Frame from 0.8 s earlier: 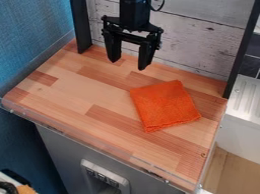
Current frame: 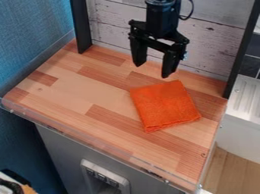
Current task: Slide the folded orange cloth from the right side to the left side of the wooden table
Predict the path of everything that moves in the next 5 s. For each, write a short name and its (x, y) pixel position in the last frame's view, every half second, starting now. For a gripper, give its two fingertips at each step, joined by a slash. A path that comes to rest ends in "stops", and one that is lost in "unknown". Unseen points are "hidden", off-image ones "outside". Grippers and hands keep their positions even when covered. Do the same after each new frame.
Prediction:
folded orange cloth: (165, 106) (165, 106) (165, 106) (165, 106) (157, 104) (148, 102) (139, 100) (109, 95) (83, 93) (69, 94) (63, 94)
black robot gripper: (138, 66)/(165, 77) (152, 75)/(172, 83) (167, 84)/(179, 89) (181, 93)/(187, 95) (175, 97)/(179, 99) (163, 101)/(167, 103) (152, 104)/(155, 106) (121, 97)/(125, 99) (94, 93)/(98, 95) (87, 90)/(101, 94) (104, 90)/(131, 99)

